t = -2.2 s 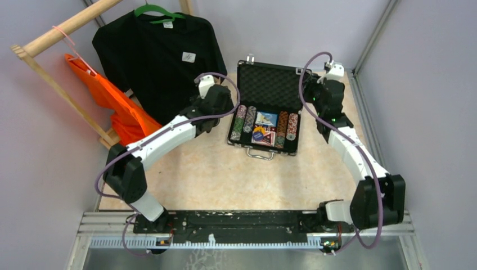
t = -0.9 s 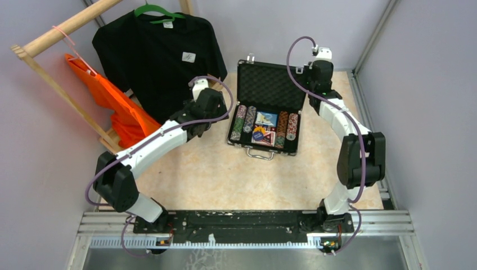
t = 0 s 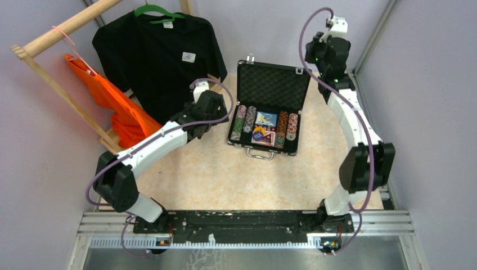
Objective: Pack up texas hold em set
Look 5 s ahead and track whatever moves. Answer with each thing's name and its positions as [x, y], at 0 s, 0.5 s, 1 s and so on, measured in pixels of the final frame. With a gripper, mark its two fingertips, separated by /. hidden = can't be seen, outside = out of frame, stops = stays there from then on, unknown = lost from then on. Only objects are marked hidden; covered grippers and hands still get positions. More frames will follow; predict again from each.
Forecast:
black poker set case: [268, 109] [268, 109] [266, 121] [265, 128] stops
robot's left gripper: [202, 118]/[223, 113] [199, 123]/[220, 119] [198, 129]/[219, 124] [198, 131]/[219, 126] [208, 130]/[227, 126] [220, 118]/[239, 117] [214, 129]/[233, 125] [207, 133]/[226, 129] stops
robot's right gripper: [306, 45]/[307, 45] [295, 59]/[297, 59] [286, 76]/[288, 76] [288, 87]/[291, 87] [286, 142]/[289, 142] [292, 149]/[296, 150] [283, 157]/[299, 157] [278, 156]/[292, 157] [283, 152]/[293, 154] [284, 150]/[292, 152] [285, 152]/[287, 152]

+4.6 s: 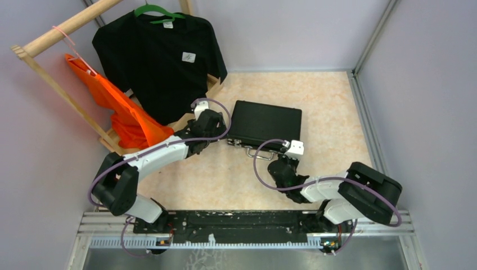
robot's right gripper: [285, 151]/[290, 152] [283, 152]/[284, 152] [285, 147]/[285, 147] [276, 154]/[290, 156] [279, 149]/[291, 150] [284, 146]/[289, 146] [283, 146]/[288, 147] [280, 154]/[284, 154] [275, 152]/[287, 152] [293, 154]/[293, 154] [292, 153]/[293, 153]

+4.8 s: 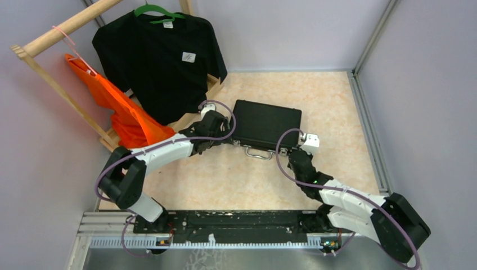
robot's left gripper: [210, 139]/[229, 136] [210, 139]/[229, 136] [210, 139]/[229, 136] [210, 139]/[229, 136] [210, 139]/[229, 136] [210, 140]/[229, 137] [212, 136]/[229, 133] [238, 160]/[254, 167] [255, 158]/[272, 168] [261, 150]/[278, 158] [264, 147]/[279, 154]
robot's right gripper: [295, 153]/[295, 153] [290, 152]/[290, 152] [290, 152]/[290, 152] [287, 151]/[287, 151] [267, 155]/[267, 155] [271, 155]/[271, 155] [275, 149]/[278, 148] [280, 144]/[292, 144] [292, 142]/[303, 144] [295, 144]/[306, 146] [297, 145]/[308, 146]

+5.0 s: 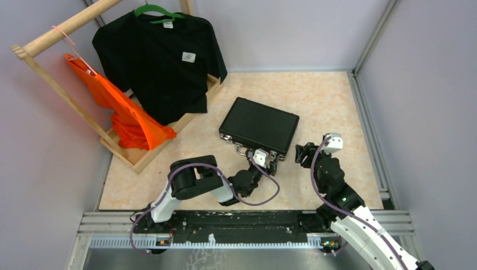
robot's left gripper: [264, 147]/[279, 154] [263, 148]/[277, 155] [264, 148]/[279, 156] [264, 149]/[278, 156] [261, 154]/[277, 162] [260, 155]/[274, 163] [260, 158]/[272, 166] [263, 152]/[276, 159] [265, 152]/[277, 159] stops

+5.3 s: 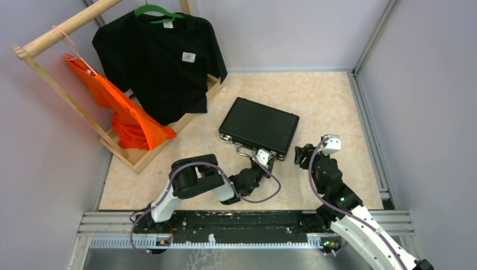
robot's left gripper: [270, 153]/[275, 155] [270, 154]/[275, 156] [263, 157]/[275, 163] [239, 118]/[256, 119] [241, 115]/[254, 116] [238, 116]/[251, 116] [237, 117]/[250, 117] [228, 126]/[238, 126] [230, 143]/[230, 143] [232, 150]/[232, 150] [199, 139]/[215, 136]
robot's right gripper: [297, 146]/[307, 148] [296, 147]/[307, 149] [296, 147]/[306, 148] [286, 152]/[286, 152] [274, 155]/[274, 155] [269, 158]/[269, 158] [270, 159]/[270, 159] [263, 153]/[263, 153] [258, 152]/[258, 152] [258, 152]/[258, 152] [243, 144]/[243, 144]

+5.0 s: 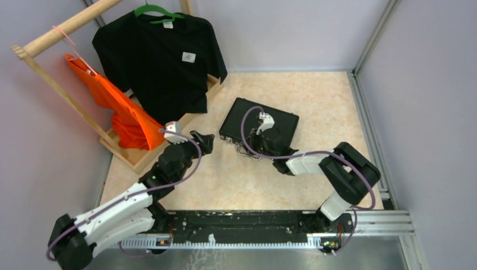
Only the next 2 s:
robot's left gripper: [197, 138]/[212, 135] [177, 145]/[194, 138] [178, 146]/[195, 140] [179, 147]/[198, 141] [200, 139]/[220, 135]
robot's right gripper: [241, 143]/[241, 143] [220, 131]/[220, 131] [223, 145]/[223, 145] [228, 147]/[228, 147] [267, 126]/[279, 127]

